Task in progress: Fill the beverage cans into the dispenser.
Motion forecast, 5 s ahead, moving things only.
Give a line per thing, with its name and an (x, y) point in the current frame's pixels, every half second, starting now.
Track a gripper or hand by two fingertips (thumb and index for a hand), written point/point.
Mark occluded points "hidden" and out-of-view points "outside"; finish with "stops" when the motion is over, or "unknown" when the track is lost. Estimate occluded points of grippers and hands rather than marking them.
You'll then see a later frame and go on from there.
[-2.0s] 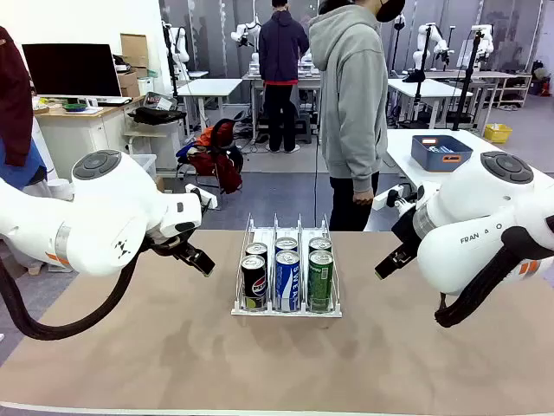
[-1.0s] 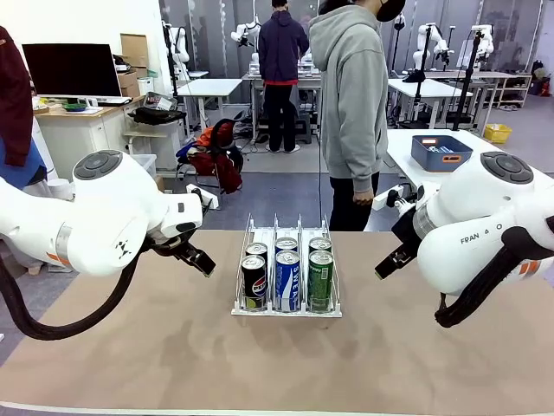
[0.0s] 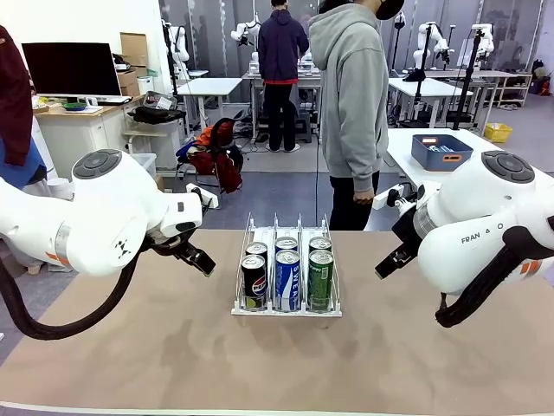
robot's left gripper: (208, 273)/(182, 255) (216, 288)/(189, 271) (185, 257)/(166, 243) (156, 195)/(136, 186) (143, 154)/(122, 152) (147, 157)/(125, 155) (125, 106)/(108, 113) (99, 58)/(82, 67) (95, 58)/(79, 62) stops
robot's right gripper: (407, 257)/(380, 275) (402, 263)/(379, 282) (432, 230)/(414, 248) (479, 170)/(463, 186) (498, 131)/(480, 142) (495, 131)/(476, 144) (519, 93)/(502, 102) outside/(544, 42) outside/(547, 37) stops

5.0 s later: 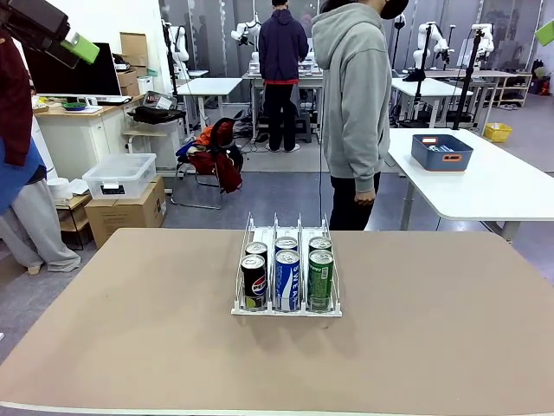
blue plastic basket: (441, 153) (441, 153) (441, 153) (441, 153) (441, 150) (440, 142) (432, 122) (419, 125) (380, 134) (334, 143) (288, 152)
black Pepsi can: (441, 152) (441, 152) (441, 152) (441, 152) (441, 152) hidden (434, 115) (415, 123) hidden hidden hidden
hand on the left: (373, 200)/(368, 205) (374, 200)/(369, 205) (374, 200)/(369, 205) (388, 186)/(383, 192) (435, 143)/(430, 154) (453, 142)/(444, 155) (446, 123)/(436, 137) (404, 121)/(397, 138) (351, 125)/(346, 142) (298, 129)/(293, 146) (244, 133)/(240, 149)
hand on the right: outside outside outside outside outside (422, 120)/(431, 122) (420, 102)/(430, 104) (428, 105)/(436, 109) (403, 114)/(410, 122) (370, 123)/(374, 135) (336, 133)/(338, 149)

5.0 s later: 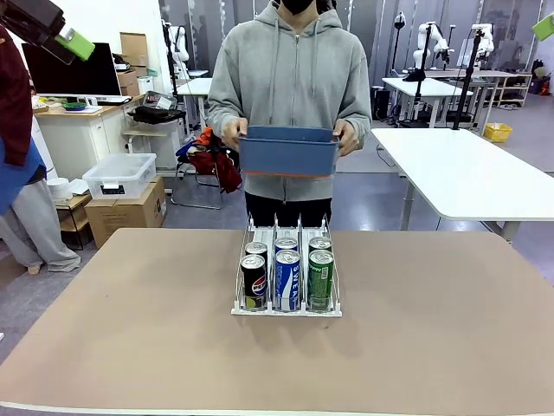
blue plastic basket: (288, 152) (274, 156) (280, 160) (289, 155) (291, 152) (293, 153) (295, 153) (298, 148) (290, 147) (293, 149) (295, 150)
black Pepsi can: hidden (270, 152) (277, 156) (285, 150) hidden (285, 133) (262, 111) (225, 76) (179, 101) (177, 105) (178, 107)
hand on the left: (244, 133)/(240, 149) (229, 139)/(222, 153) (234, 144)/(229, 159) (242, 137)/(239, 153) (267, 138)/(273, 143) (283, 131)/(291, 137) (263, 110)/(271, 120) (224, 83)/(233, 94) (193, 92)/(164, 113) (191, 96)/(162, 116) (192, 98)/(163, 117)
hand on the right: (336, 133)/(338, 149) (323, 137)/(325, 153) (330, 140)/(332, 156) (329, 138)/(340, 164) (331, 130)/(343, 156) (334, 131)/(345, 159) (336, 132)/(347, 159) (338, 128)/(350, 154) (327, 129)/(340, 153) (330, 128)/(345, 151) (333, 127)/(347, 151)

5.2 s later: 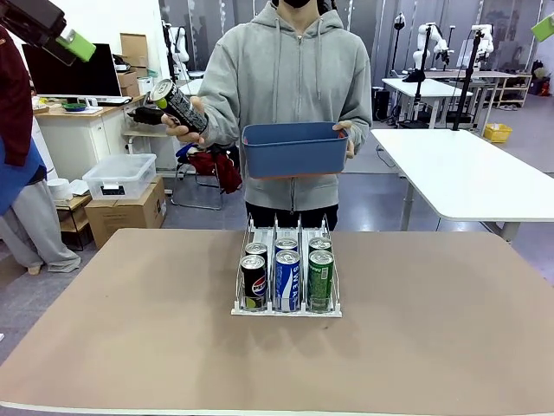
robot's left gripper: (91, 56)/(75, 59) (92, 58)/(76, 59) (127, 72)/(102, 63) (152, 90)/(127, 76) (163, 94)/(138, 79) (163, 93)/(138, 77) (178, 104)/(152, 89) (182, 105)/(156, 92) (186, 111)/(161, 99) (188, 114)/(162, 102) (189, 114)/(165, 103)

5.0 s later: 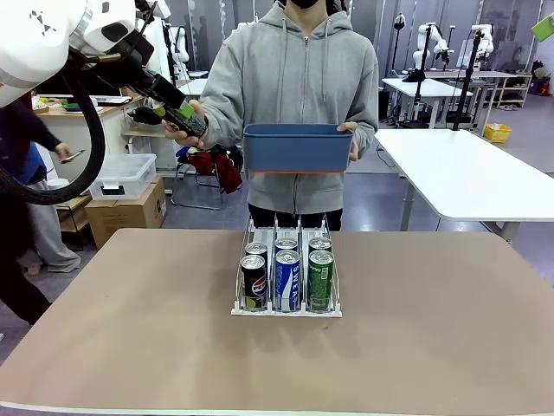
black Pepsi can: (179, 114) (178, 114) (172, 114) (169, 112) (170, 112) (170, 113) (170, 113) (170, 116) (170, 116) (173, 133) (170, 167)
hand on the left: (191, 101)/(164, 121) (190, 101)/(163, 122) (185, 101)/(158, 122) (183, 100)/(155, 121) (183, 100)/(155, 121) (183, 101)/(155, 121) (182, 98)/(153, 125) (185, 98)/(153, 147) (215, 125)/(216, 168) (244, 122)/(245, 155) (251, 122)/(251, 154)
hand on the right: (338, 129)/(351, 154) (338, 129)/(350, 155) (336, 129)/(348, 156) (335, 129)/(347, 156) (335, 128)/(347, 155) (335, 129)/(347, 155) (333, 129)/(345, 155) (328, 127)/(341, 154) (327, 127)/(340, 153) (341, 121)/(348, 150) (346, 120)/(353, 148)
robot's left gripper: (189, 114)/(165, 103) (185, 114)/(168, 106) (180, 115)/(164, 107) (177, 114)/(160, 105) (178, 114)/(161, 106) (178, 114)/(161, 106) (178, 114)/(162, 106) (178, 115)/(162, 106) (178, 115)/(162, 106) (182, 125)/(164, 117) (175, 190)/(157, 174)

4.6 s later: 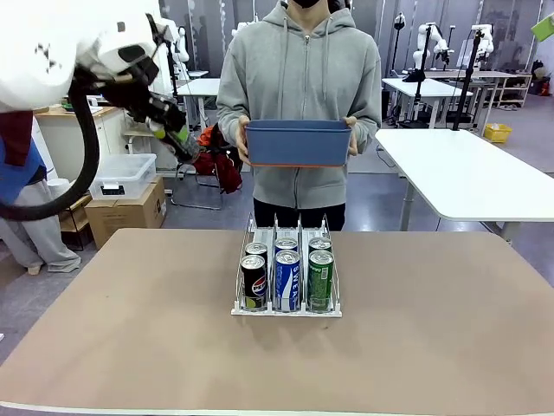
black Pepsi can: (174, 138) (169, 174) (165, 204) (184, 222) (216, 251) (244, 271) (246, 273) (247, 274) (247, 276) (249, 274) (253, 269)
black Pepsi can: (254, 283) (254, 283) (254, 283) (254, 283) (254, 283) (254, 283) (254, 282) (254, 278) (255, 275) (256, 270) (258, 262)
black Pepsi can: (257, 269) (257, 269) (257, 269) (257, 269) (257, 269) (257, 269) (257, 268) (257, 266) (257, 263) (258, 259) (259, 252)
hand on the left: (248, 121)/(247, 153) (252, 122)/(252, 154) (255, 122)/(257, 155) stops
robot's left gripper: (183, 135)/(165, 127) (174, 202)/(157, 186) (175, 204)/(158, 188) (185, 225)/(165, 210) (228, 250)/(208, 235) (256, 270)/(236, 257) (258, 273)/(238, 259) (257, 285)/(237, 272) (259, 279)/(239, 268) (258, 272)/(239, 261) (265, 267)/(246, 258)

